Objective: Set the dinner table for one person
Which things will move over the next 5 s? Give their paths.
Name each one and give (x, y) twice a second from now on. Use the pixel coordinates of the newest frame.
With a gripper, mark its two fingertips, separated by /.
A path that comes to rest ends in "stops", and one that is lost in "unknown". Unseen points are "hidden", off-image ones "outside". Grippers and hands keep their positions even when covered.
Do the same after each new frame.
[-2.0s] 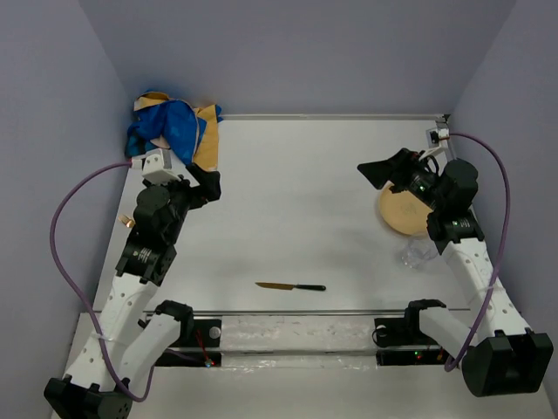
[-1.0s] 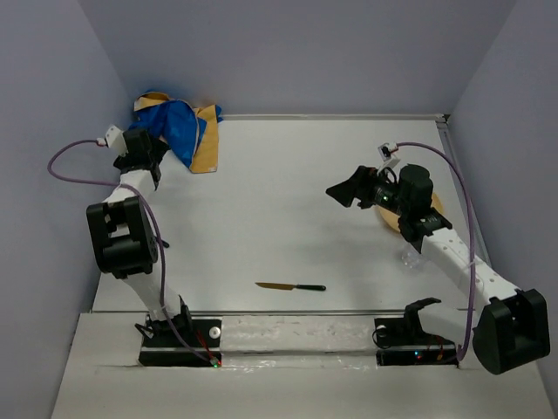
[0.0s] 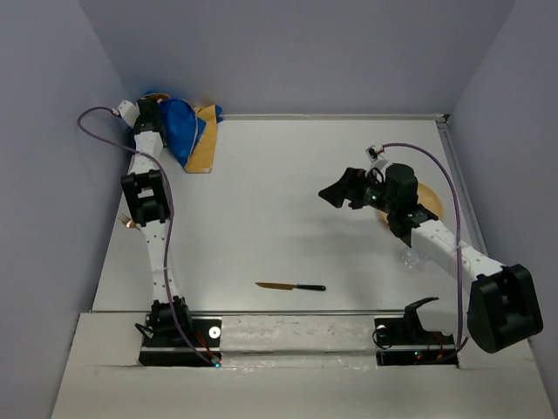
blue Mickey placemat: (176, 130) (200, 114) (248, 98) (260, 138) (263, 153) (263, 153) (263, 153) (263, 153) (264, 154) (295, 196) (295, 196)
robot's left gripper: (153, 138)/(153, 138) (195, 73)/(195, 73) outside (264, 103)/(268, 103) (179, 44)/(213, 35) (181, 146)/(188, 139) (198, 151)/(205, 144) (204, 161)/(211, 154) (207, 165)/(214, 158) (218, 182)/(228, 175) (254, 203)/(259, 197)
robot's right gripper: (319, 193)/(335, 191) (310, 186)/(326, 184) (320, 163)/(340, 158) (321, 180)/(343, 178) (304, 192)/(321, 190) (282, 188)/(289, 186) (276, 203)/(288, 198) (289, 194)/(290, 194) (303, 164)/(303, 164) (350, 225)/(350, 225) (342, 217)/(342, 217)

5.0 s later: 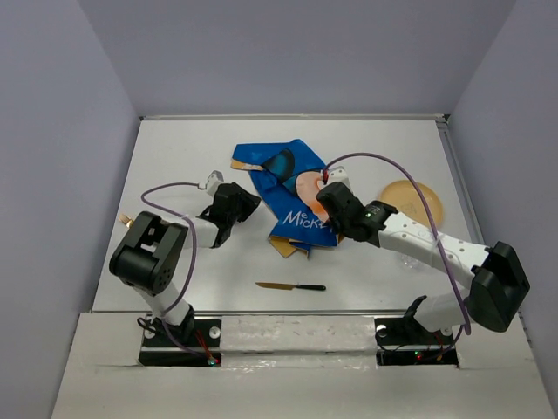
blue Mickey placemat: (295, 196) (295, 196) (294, 196) (288, 196) (262, 194) (276, 169) (278, 101) (283, 177) (282, 189) (282, 196) (283, 200)
robot's left gripper: (254, 203)/(259, 197) (266, 191)/(271, 183) (267, 186)/(269, 183) (232, 159)/(232, 159) (154, 114)/(154, 114) (165, 96)/(165, 96) (163, 97)/(163, 97) (194, 205)/(194, 205) (188, 216)/(188, 216) (189, 232)/(189, 232) (188, 245)/(200, 226)
robot's right gripper: (342, 217)/(342, 217) (336, 216)/(336, 216) (334, 216)/(334, 216) (339, 204)/(339, 204) (375, 139)/(375, 139) (387, 103)/(387, 103) (398, 92)/(398, 92) (371, 215)/(371, 215) (363, 244)/(363, 244) (366, 244)/(366, 244) (364, 239)/(377, 246)

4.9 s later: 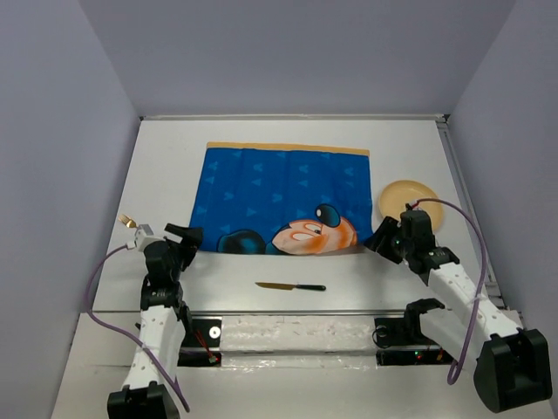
yellow plate: (410, 207) (410, 207) (410, 207) (410, 207) (410, 207) (410, 207) (410, 207) (410, 207) (412, 209) (413, 215) (342, 172)
robot's left gripper: (188, 247)/(199, 229) (192, 219)/(205, 206) (219, 230)/(230, 222) (217, 239)/(227, 230) (212, 231)/(223, 222) (204, 186)/(223, 183) (198, 188)/(221, 186) (209, 193)/(233, 198) (213, 197)/(237, 205) (213, 198)/(238, 205) (209, 197)/(234, 203)
robot's right gripper: (364, 243)/(375, 249) (361, 223)/(374, 228) (346, 243)/(346, 243) (347, 253)/(347, 253) (331, 199)/(331, 199) (317, 191)/(317, 191) (321, 179)/(324, 179) (389, 166)/(399, 171) (375, 208)/(385, 211) (383, 211)/(383, 211) (357, 175)/(357, 175)

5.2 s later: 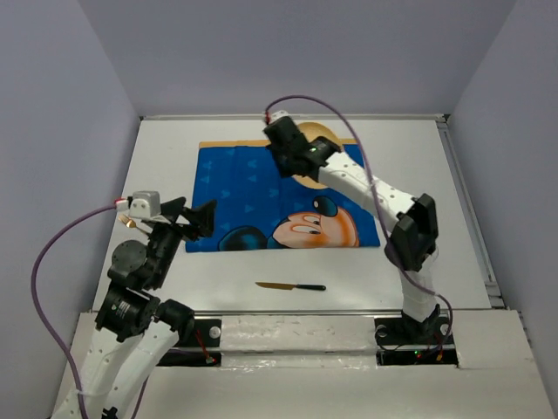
yellow plate: (314, 155) (276, 188) stops
clear cup: (419, 252) (419, 252) (419, 252) (419, 252) (419, 252) (419, 252) (420, 254) (410, 216) (378, 168) (346, 154) (345, 151)
robot's left gripper: (185, 196)/(214, 198) (169, 196)/(200, 195) (170, 196)/(200, 195) (170, 196)/(200, 195) (172, 198)/(202, 199) (176, 201)/(204, 206) (176, 203)/(204, 209) (176, 204)/(204, 209) (178, 201)/(207, 204) (177, 198)/(207, 200) (177, 198)/(207, 198)
robot's right gripper: (289, 165)/(289, 165) (256, 203)/(256, 203) (259, 202)/(259, 202) (256, 210)/(265, 202) (328, 177)/(340, 176) (411, 212)/(420, 217) (412, 237)/(419, 242) (413, 238)/(413, 238) (354, 148)/(354, 148) (336, 146)/(336, 146) (337, 149)/(337, 149)

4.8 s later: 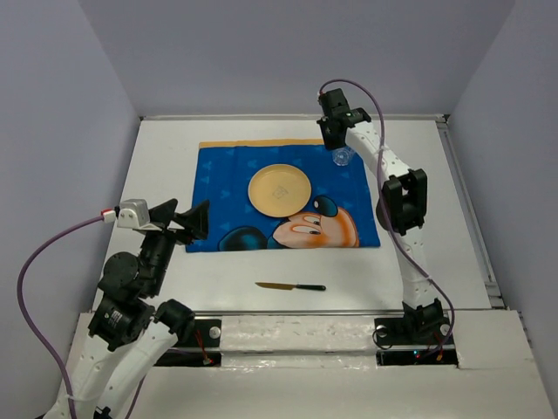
gold knife with dark handle: (290, 286) (290, 286) (290, 286) (290, 286) (290, 286) (290, 286) (284, 291) (288, 221) (321, 189) (327, 189) (328, 190)
robot's left gripper: (177, 198)/(207, 199) (177, 197)/(207, 198) (175, 197)/(205, 197) (167, 196)/(197, 193) stops
robot's right gripper: (336, 147)/(336, 147) (335, 150)/(344, 147) (330, 145)/(341, 142) (270, 192)/(278, 185) (297, 286)/(305, 277) (302, 293)/(309, 286) (293, 297)/(294, 295) (286, 246)/(288, 245) (329, 196)/(331, 195) stops

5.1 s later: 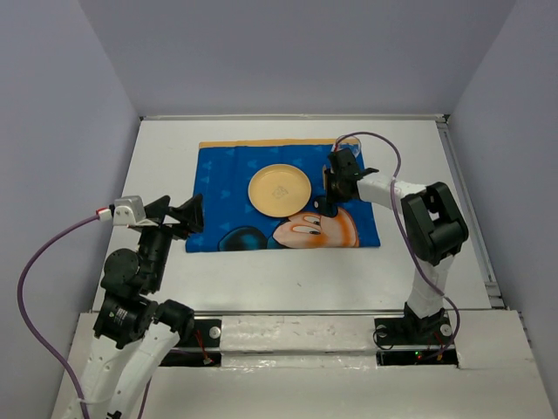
gold fork with dark handle: hidden (143, 230) (143, 230) (143, 230) (143, 230) (144, 230) (150, 224) (151, 208) (201, 180) (236, 184) (232, 186)
robot's left gripper: (169, 194)/(199, 192) (174, 199)/(203, 190) (136, 226)/(158, 205) (132, 247)/(147, 225) (136, 248)/(148, 229) (142, 231)/(142, 231) (150, 220)/(150, 220) (148, 203)/(148, 203) (200, 178)/(200, 178) (236, 181)/(236, 181) (232, 183)/(232, 183)
robot's right gripper: (328, 199)/(332, 199) (321, 186)/(327, 185) (317, 204)/(323, 203) (315, 204)/(320, 202) (314, 203)/(320, 202) (312, 205)/(317, 203) (312, 205)/(318, 204) (313, 206)/(319, 205) (313, 208)/(319, 207) (324, 201)/(330, 200) (346, 185)/(353, 185)

